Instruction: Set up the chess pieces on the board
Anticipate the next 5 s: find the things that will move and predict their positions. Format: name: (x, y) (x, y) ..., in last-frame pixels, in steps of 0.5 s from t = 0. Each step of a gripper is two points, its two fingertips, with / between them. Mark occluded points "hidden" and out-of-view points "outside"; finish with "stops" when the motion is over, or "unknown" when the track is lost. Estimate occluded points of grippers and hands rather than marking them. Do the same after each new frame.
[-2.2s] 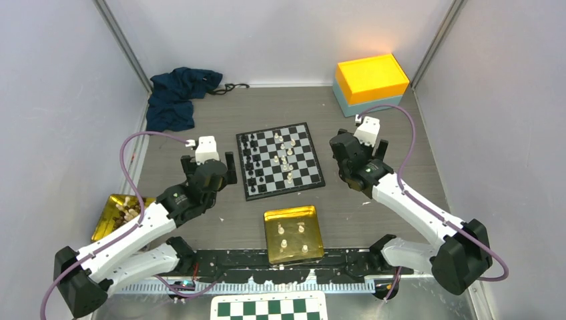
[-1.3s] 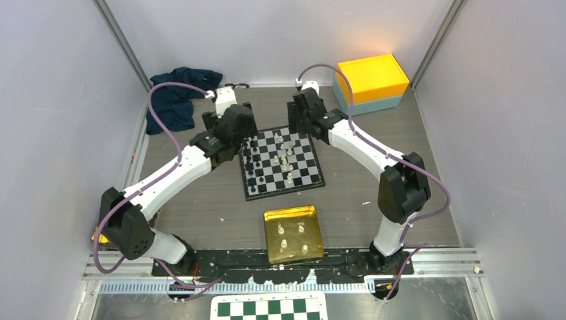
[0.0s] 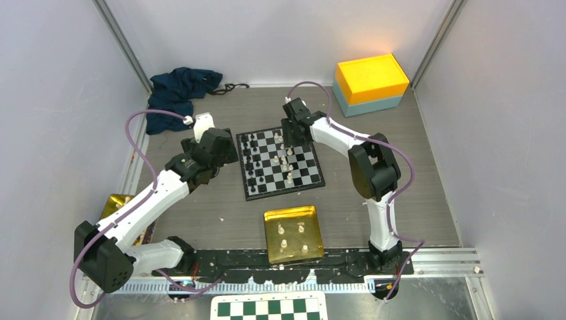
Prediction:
white chess piece: (293, 143) (293, 143) (293, 143) (293, 143) (296, 141) (301, 133) stops
robot's right gripper: (289, 145)/(300, 144) (288, 138)/(298, 137) (290, 140)/(297, 139) (292, 142)/(296, 141) (295, 139)/(297, 139) (303, 131)/(305, 131) (306, 134)/(309, 134) (304, 131)/(306, 131) (303, 133)/(305, 133) stops

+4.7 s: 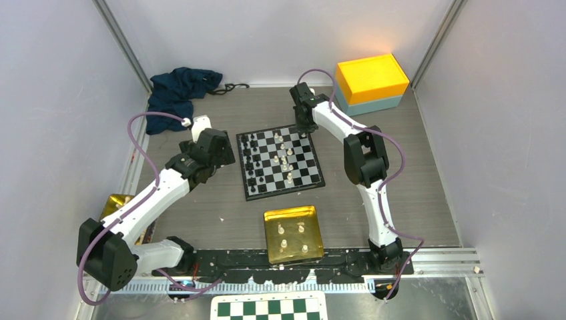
gold square tray: (294, 234) (294, 234) (294, 234) (294, 234) (294, 234) (294, 234) (294, 234) (294, 234) (294, 234) (293, 233) (292, 218)
white chess piece: (280, 229) (280, 229) (280, 229) (280, 229) (280, 229) (280, 229) (280, 229) (280, 229) (280, 229) (280, 226) (279, 210)
white chess piece: (301, 228) (301, 228) (301, 228) (301, 228) (301, 228) (301, 228) (301, 228) (301, 228) (301, 228) (301, 226) (301, 211)
white chess piece: (284, 244) (284, 244) (284, 244) (284, 244) (284, 244) (284, 244) (284, 244) (284, 244) (284, 244) (282, 241) (281, 226)
white chess piece: (304, 248) (304, 248) (304, 248) (304, 248) (304, 248) (304, 248) (304, 248) (304, 248) (304, 248) (303, 247) (302, 234)
robot's right gripper: (302, 133)/(305, 133) (299, 135)/(307, 135) (299, 135)/(307, 135) (300, 134)/(309, 133) (309, 147)/(318, 146) (311, 180)/(322, 179) (311, 204)/(322, 202) (311, 210)/(321, 209) (312, 213)/(317, 213) (315, 213)/(316, 213) (318, 202)/(319, 202)

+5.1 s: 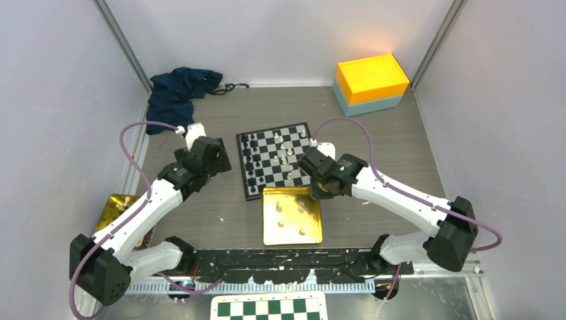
gold square tray: (292, 216) (315, 180) (330, 156) (338, 145) (346, 141) (348, 143) (349, 147) stops
white chess piece: (279, 207) (308, 168) (327, 145) (337, 134) (347, 131) (350, 133) (351, 140) (351, 144) (351, 144) hidden hidden
white chess piece: (301, 209) (328, 176) (343, 156) (350, 147) (357, 145) (358, 148) (359, 155) (359, 158) (359, 158) hidden hidden
white chess piece: (280, 224) (304, 184) (320, 156) (328, 144) (336, 138) (339, 139) (340, 146) (341, 148) (341, 148) (341, 148) hidden
white chess piece: (302, 232) (321, 197) (333, 173) (338, 161) (343, 156) (343, 156) (343, 162) (341, 163) (341, 163) (341, 163) hidden
robot's right gripper: (318, 195)/(319, 195) (347, 169)/(348, 169) (366, 153)/(367, 154) (373, 148)/(374, 149) (378, 150)/(379, 150) (378, 154)/(379, 154) (378, 161)/(379, 162) (378, 156)/(383, 164) (352, 121)/(362, 127) (286, 138)/(297, 136) (275, 150)/(286, 147)

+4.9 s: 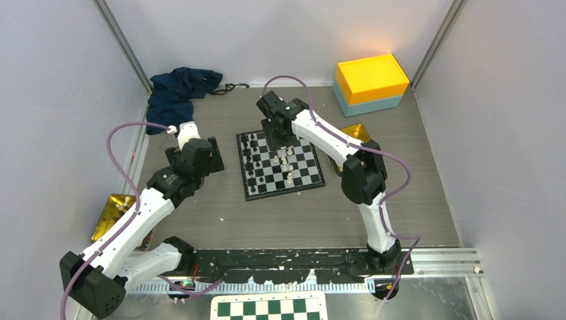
white chess piece: (276, 159) (276, 159) (276, 159) (276, 159) (276, 159) (274, 154) (277, 132) (296, 123) (303, 122) (302, 126) (301, 127)
robot's right gripper: (276, 149)/(287, 146) (273, 157)/(284, 153) (273, 161)/(281, 157) (271, 159)/(278, 157) (273, 159)/(275, 158) (273, 155)/(275, 154) (280, 128)/(282, 128) (298, 117)/(301, 117) (302, 121)/(304, 121) (301, 124)/(303, 124) (299, 127)/(302, 127)

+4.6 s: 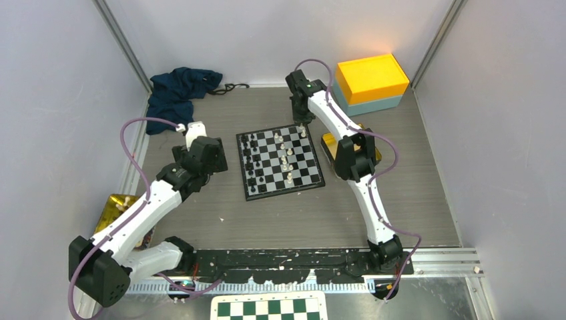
robot's right gripper: (300, 125)/(303, 125) (299, 126)/(302, 126) (299, 126)/(301, 126) (300, 126)/(302, 126) (299, 126)/(303, 126) (298, 125)/(304, 125) (299, 122)/(306, 122) (294, 132)/(304, 130) (290, 147)/(301, 144) (286, 150)/(295, 147) (284, 149)/(292, 147)

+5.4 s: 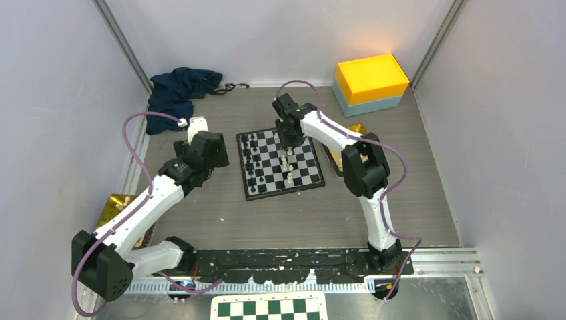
white chess piece: (290, 151) (290, 151) (291, 151) (300, 146) (304, 139) (306, 135) (306, 137) (305, 140) stops
robot's right gripper: (285, 149)/(292, 147) (288, 150)/(291, 149) (289, 149)/(291, 149) (297, 144)/(299, 144) (308, 135)/(310, 135) (305, 132)/(307, 132) (304, 134)/(306, 133) (304, 137)/(306, 137) stops

